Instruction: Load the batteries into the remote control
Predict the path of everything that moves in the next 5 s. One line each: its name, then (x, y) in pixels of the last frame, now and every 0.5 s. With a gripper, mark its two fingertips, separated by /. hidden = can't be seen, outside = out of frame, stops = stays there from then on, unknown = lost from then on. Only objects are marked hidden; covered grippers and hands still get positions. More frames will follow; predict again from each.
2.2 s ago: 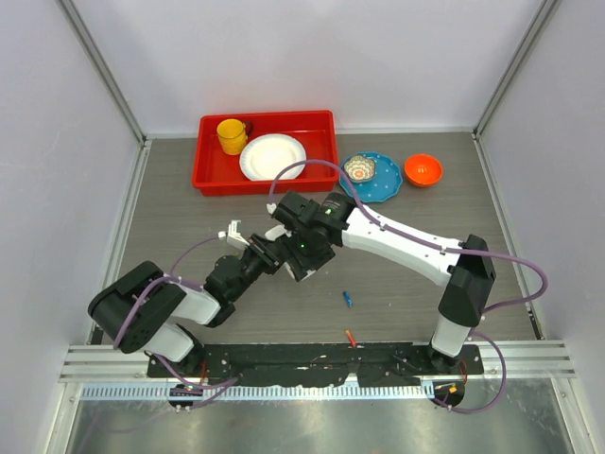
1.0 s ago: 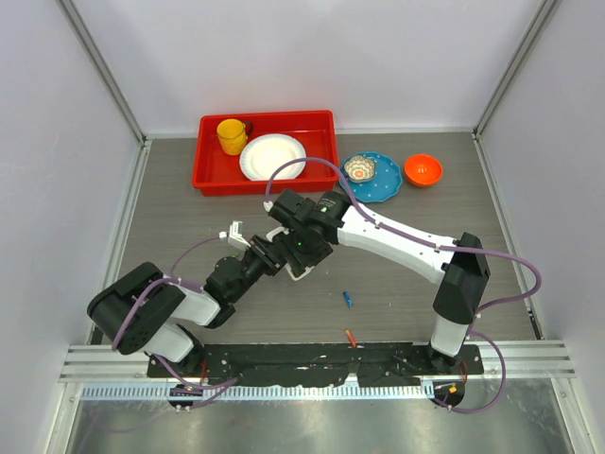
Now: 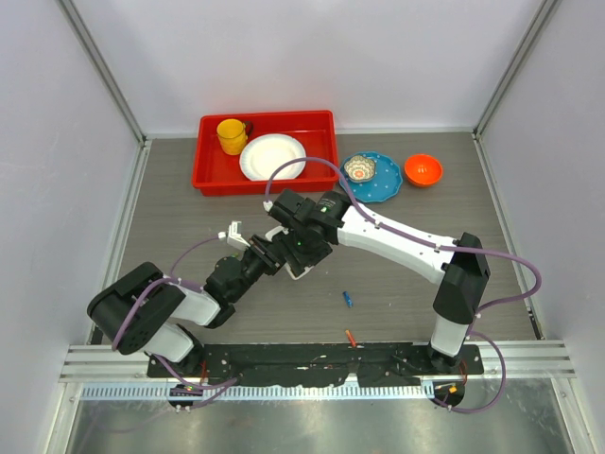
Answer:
robot's left gripper: (297, 244)/(299, 243) (297, 244)/(298, 242) (298, 245)/(299, 243) (298, 244)/(300, 242) (299, 245)/(301, 243) (304, 247)/(305, 245) (307, 247)/(308, 246) stops

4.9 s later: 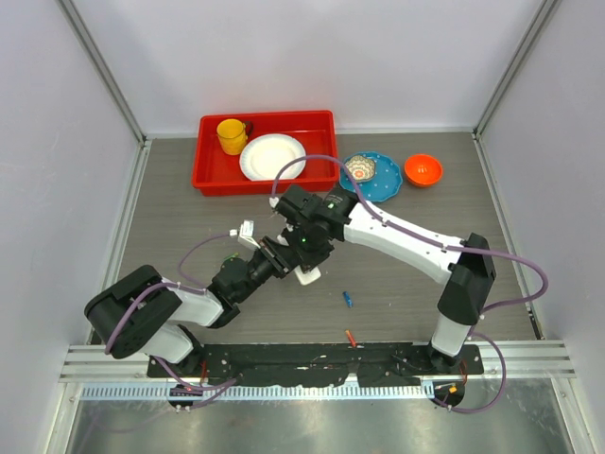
white remote control: (299, 258) (291, 246) (289, 241) (291, 244) (291, 244) (292, 243) (292, 243) (293, 246) (295, 252) (295, 253) (307, 242)
robot's left gripper: (309, 249)/(311, 248) (302, 238)/(303, 237) (303, 234)/(303, 233) (306, 238)/(306, 237) (306, 238)/(306, 237) (305, 237)/(305, 236) (305, 237)/(305, 237) (307, 240)/(308, 240) (311, 247)/(311, 246) (311, 249)/(311, 248) (305, 243)/(308, 241)
robot's right gripper: (305, 271)/(309, 268) (323, 263)/(340, 254) (314, 248)/(329, 244) (302, 258)/(312, 253) (294, 273)/(301, 268) (293, 269)/(296, 267) (292, 269)/(295, 268) (293, 271)/(296, 270) (294, 263)/(297, 261) (295, 267)/(298, 265) (297, 269)/(298, 268)

